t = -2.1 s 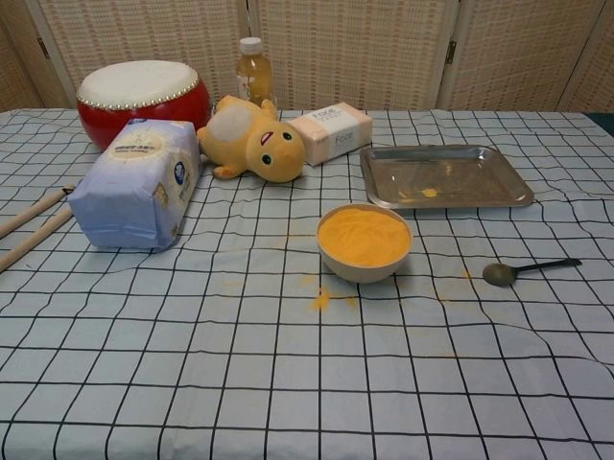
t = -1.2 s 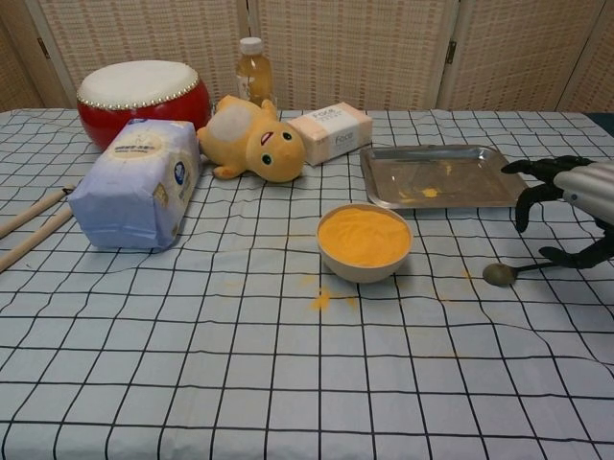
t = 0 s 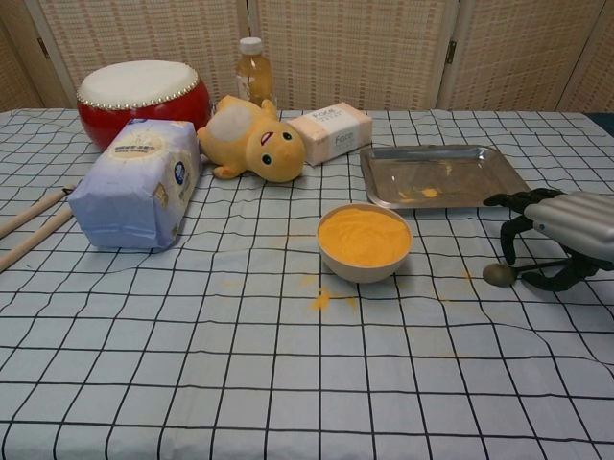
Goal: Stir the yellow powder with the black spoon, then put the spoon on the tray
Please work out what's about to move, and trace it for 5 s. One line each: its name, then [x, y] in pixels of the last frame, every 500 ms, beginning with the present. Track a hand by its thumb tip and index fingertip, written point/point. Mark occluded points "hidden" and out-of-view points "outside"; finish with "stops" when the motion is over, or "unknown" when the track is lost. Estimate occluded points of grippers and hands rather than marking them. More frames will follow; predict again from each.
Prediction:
black spoon: [526, 270] [526, 270] [527, 260] [521, 228] [420, 205] [380, 225] stops
right robot hand: [522, 276]/[510, 264] [523, 278]/[516, 273] [519, 265]/[516, 262] [511, 232]/[508, 227] [413, 211]/[411, 205] [377, 227]/[365, 215] [407, 207]/[397, 194] [445, 206]/[442, 198] [437, 208]/[434, 199] [431, 208]/[427, 200] [425, 208]/[422, 201]

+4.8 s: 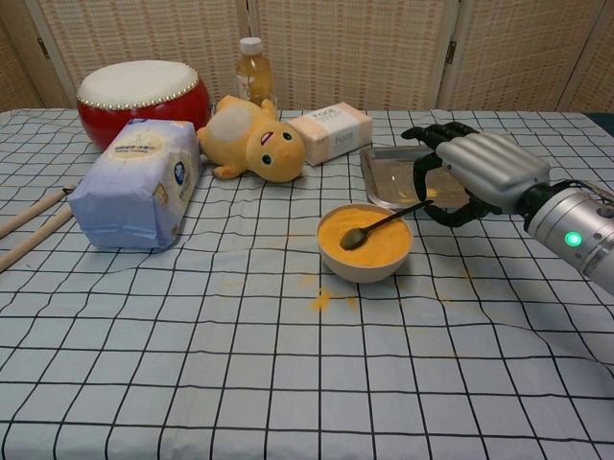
black spoon: [380, 224] [379, 221] [381, 212] [386, 203] [389, 201] [385, 212] [386, 211] [385, 205] [391, 210] [401, 212] [406, 221]
right robot hand: [426, 208]/[422, 200] [425, 207]/[423, 201] [428, 204]/[429, 198] [434, 197]/[436, 191] [436, 191]/[438, 184] [432, 198]/[434, 192] [433, 196]/[435, 190] [432, 192]/[435, 186] [439, 198]/[441, 191] [451, 201]/[454, 194] [450, 208]/[452, 201]

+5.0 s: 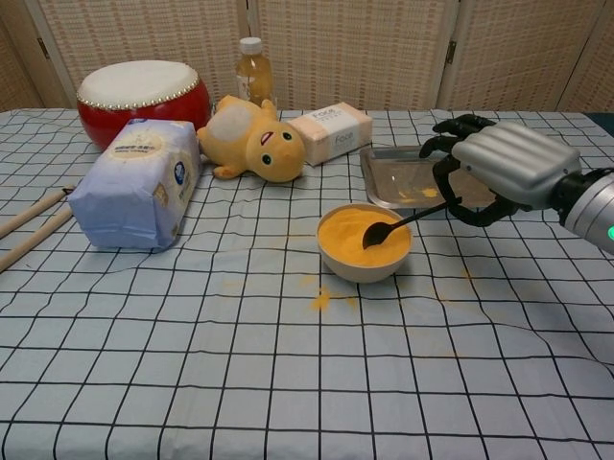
black spoon: [406, 221] [393, 205] [406, 220] [391, 218] [381, 203] [372, 207] [376, 217] [383, 203] [402, 179] [429, 164] [437, 176]
right robot hand: [450, 208]/[452, 201] [437, 195]/[439, 188] [451, 206]/[454, 199] [434, 204]/[436, 197] [426, 192]/[428, 185] [415, 195]/[417, 189] [423, 208]/[425, 202] [430, 195]/[432, 188] [448, 173]/[450, 166] [473, 162]/[470, 150] [492, 161]/[477, 124]

